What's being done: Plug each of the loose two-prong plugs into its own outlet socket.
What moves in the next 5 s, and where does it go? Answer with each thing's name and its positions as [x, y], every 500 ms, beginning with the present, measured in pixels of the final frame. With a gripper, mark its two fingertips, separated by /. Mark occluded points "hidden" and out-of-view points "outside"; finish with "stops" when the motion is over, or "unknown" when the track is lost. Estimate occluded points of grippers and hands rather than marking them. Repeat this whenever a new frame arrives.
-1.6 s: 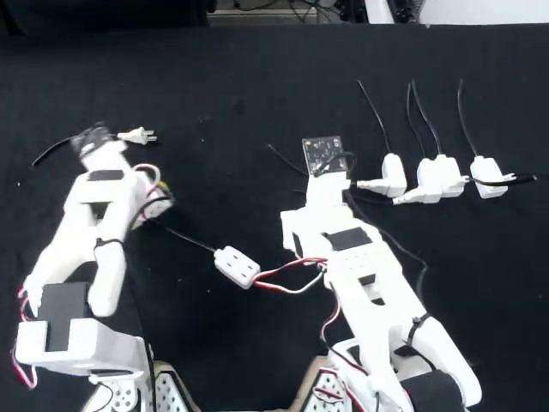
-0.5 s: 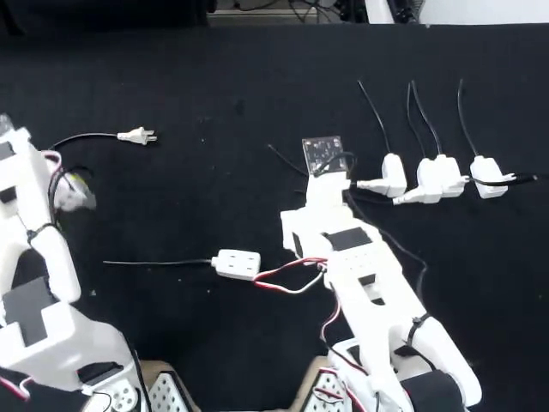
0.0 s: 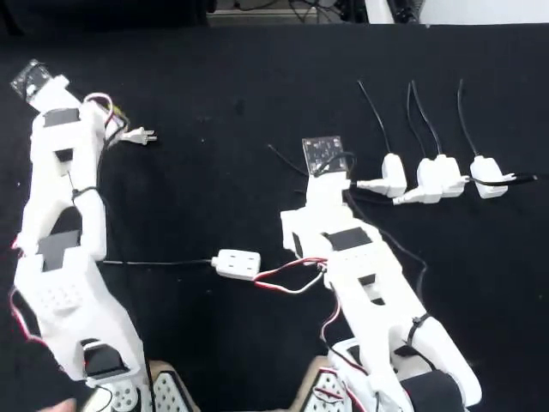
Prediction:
white two-prong plug with black cord: [136, 136] [134, 144] [132, 153] [130, 162] [133, 176] [135, 189] [166, 210] [198, 232] [220, 244] [228, 245] hidden
left gripper: [125, 125]/[106, 141] [126, 135]/[110, 148] [128, 145]/[113, 155] [129, 154]/[117, 161] [132, 167]/[121, 172] [136, 179]/[125, 183] [169, 199]/[158, 202] [203, 220]/[192, 221] [236, 228]/[215, 235] [187, 218]/[167, 228] [139, 220]/[127, 230]
right gripper: [311, 245]/[326, 240] [311, 245]/[326, 240] [311, 245]/[326, 240] [311, 245]/[326, 240] [311, 245]/[326, 240] [311, 245]/[326, 240] [311, 245]/[326, 240] [311, 245]/[326, 240] [311, 245]/[326, 240] [287, 264]/[300, 241] [256, 276]/[263, 239]

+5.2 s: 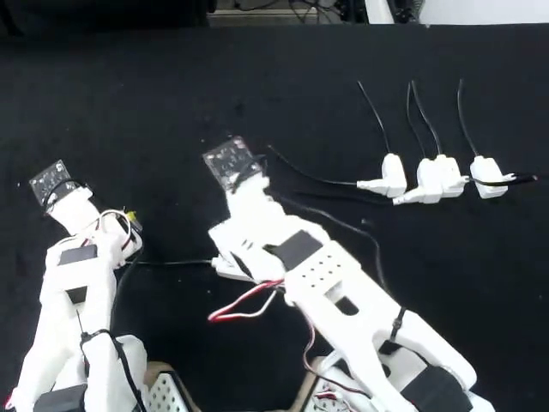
white outlet socket with black cord: [237, 266] [236, 267] [236, 268] [234, 272] [227, 283] stops
left gripper: [136, 227]/[124, 236] [129, 227]/[119, 237] [123, 228]/[113, 238] [118, 228]/[108, 239] [113, 229]/[104, 239] [103, 231]/[95, 241] [93, 232]/[87, 242] stops
right gripper: [246, 276]/[250, 238] [245, 274]/[247, 237] [244, 271]/[244, 237] [240, 269]/[238, 238] [226, 263]/[227, 240] [222, 257]/[223, 239] [220, 256]/[220, 240] [230, 250]/[229, 236] [262, 232]/[267, 219] [305, 235]/[315, 227] [312, 244]/[324, 236]

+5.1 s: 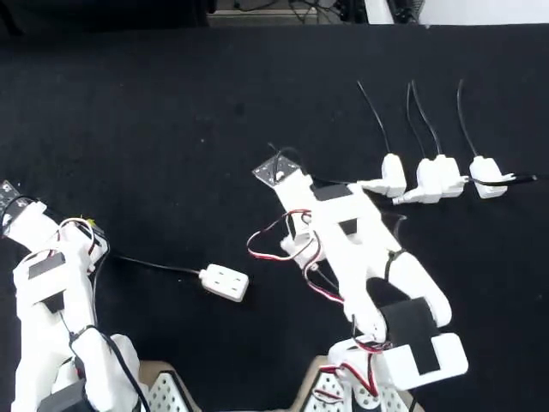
white two-prong plug with black cord: hidden hidden hidden [235, 235] [212, 253] [212, 251] stops
left gripper: [93, 232]/[87, 242] [99, 231]/[91, 241] [127, 226]/[115, 236] [165, 214]/[143, 225] [189, 196]/[152, 209] [192, 204]/[158, 212] [195, 213]/[163, 215] [196, 215]/[165, 216] stops
right gripper: [312, 245]/[324, 238] [310, 242]/[322, 235] [285, 238]/[296, 229] [241, 247]/[250, 236] [217, 265]/[226, 253] [216, 263]/[225, 251] stops

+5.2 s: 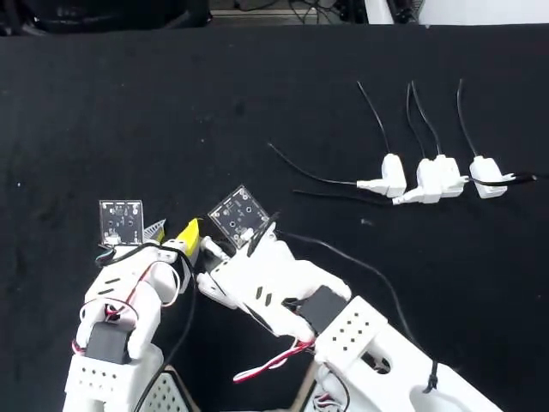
white outlet socket with black cord: [221, 288] hidden hidden hidden [231, 260] [232, 247] stops
white two-prong plug with black cord: [214, 249] [209, 275] [204, 303] [216, 303] hidden hidden hidden [248, 223] stops
left gripper: [196, 219]/[166, 219] [154, 224]/[134, 227] [120, 227]/[109, 234] [135, 239]/[121, 245] [169, 249]/[145, 257] [174, 267]/[160, 275] [176, 274]/[164, 280] [177, 277]/[167, 283] stops
right gripper: [217, 261]/[227, 251] [214, 286]/[223, 274] [210, 312]/[218, 300] [224, 304]/[232, 291] [245, 271]/[254, 259] [252, 253]/[262, 243] [252, 238]/[262, 227] [250, 228]/[260, 218] [246, 227]/[257, 218] stops

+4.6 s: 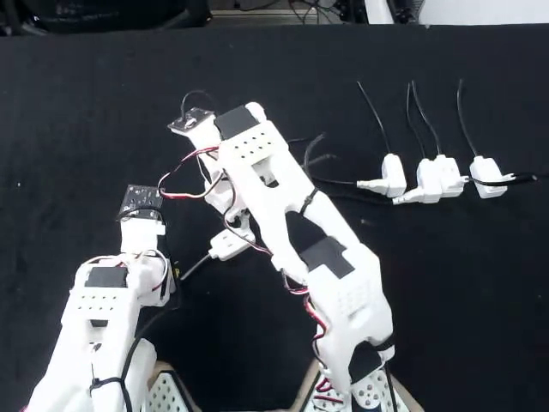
white two-prong plug with black cord: [245, 227] [248, 226] [252, 225] [252, 225] [252, 225] [251, 225] [249, 225] [248, 225] [245, 228] [238, 233] [232, 236]
left gripper: [178, 278]/[169, 283] [178, 278]/[169, 283] [178, 278]/[169, 283] [178, 278]/[169, 283] [178, 278]/[169, 283] [178, 278]/[169, 283] [178, 278]/[169, 283] [178, 278]/[169, 283] [178, 278]/[169, 283] [178, 280]/[169, 285] [164, 271]/[152, 276]
right gripper: [241, 226]/[253, 217] [244, 225]/[256, 216] [247, 224]/[259, 216] [248, 224]/[260, 215] [248, 224]/[260, 215] [247, 224]/[259, 215] [246, 224]/[258, 215] [244, 224]/[256, 215] [242, 227]/[254, 218] [235, 232]/[247, 223] [229, 240]/[237, 229]

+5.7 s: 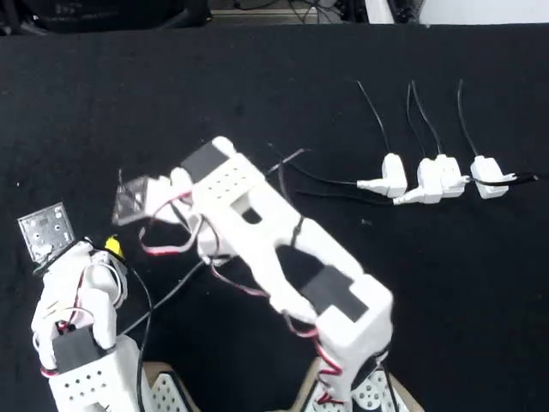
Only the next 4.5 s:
white outlet socket with black cord: [223, 249] [226, 256] [226, 259] [284, 210] [357, 148] [363, 153] stops
left gripper: [112, 238]/[92, 242] [112, 237]/[92, 242] [112, 237]/[92, 242] [115, 237]/[94, 242] [118, 236]/[96, 241] [118, 236]/[96, 241] [117, 236]/[96, 241] [113, 238]/[97, 242] [116, 240]/[107, 243] [153, 240]/[142, 241]
right gripper: [230, 256]/[224, 233] [235, 270]/[226, 239] [235, 270]/[223, 245] [286, 218]/[290, 202] [350, 153]/[374, 146] [354, 157]/[380, 152] [359, 130]/[389, 129] [366, 130]/[398, 128] [365, 172]/[396, 169] [352, 240]/[377, 236]

